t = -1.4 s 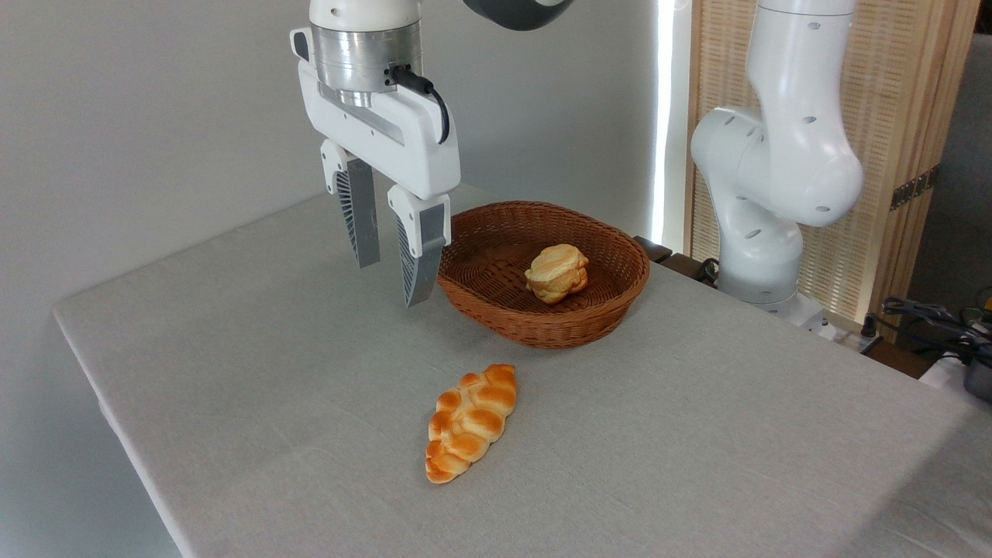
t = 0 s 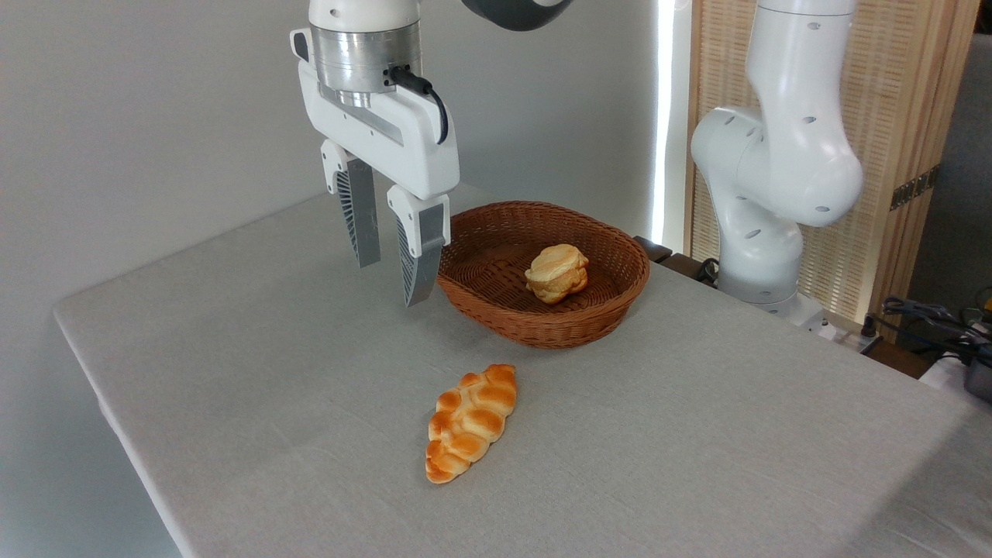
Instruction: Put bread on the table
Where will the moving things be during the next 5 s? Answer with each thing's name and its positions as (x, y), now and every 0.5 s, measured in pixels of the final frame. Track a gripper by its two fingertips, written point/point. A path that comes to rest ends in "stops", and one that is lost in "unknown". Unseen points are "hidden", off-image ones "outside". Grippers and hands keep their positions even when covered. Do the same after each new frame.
round golden bread roll: (556, 273) (556, 273) (556, 273) (556, 273) (556, 273) (556, 273) (556, 273) (554, 272) (541, 266) (484, 260) (430, 294)
gripper: (415, 304)/(367, 265) (429, 302)/(382, 264) (443, 300)/(396, 264) (462, 298)/(418, 264) (499, 292)/(469, 266) (536, 286)/(521, 268) (560, 285)/(553, 272) (560, 286)/(551, 273) (544, 276)/(537, 264) (488, 264)/(481, 254) (435, 297)/(428, 286)

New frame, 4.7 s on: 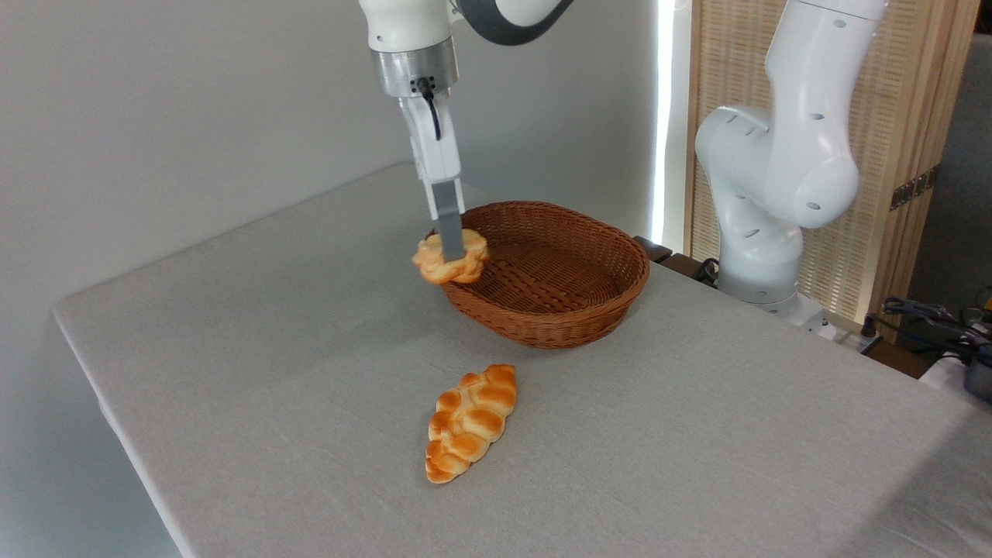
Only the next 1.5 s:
round golden bread roll: (449, 257) (417, 318) (398, 355) (401, 355)
gripper: (454, 259)/(448, 250) (422, 322)/(414, 310) (414, 350)/(395, 325) (386, 322)/(355, 285)

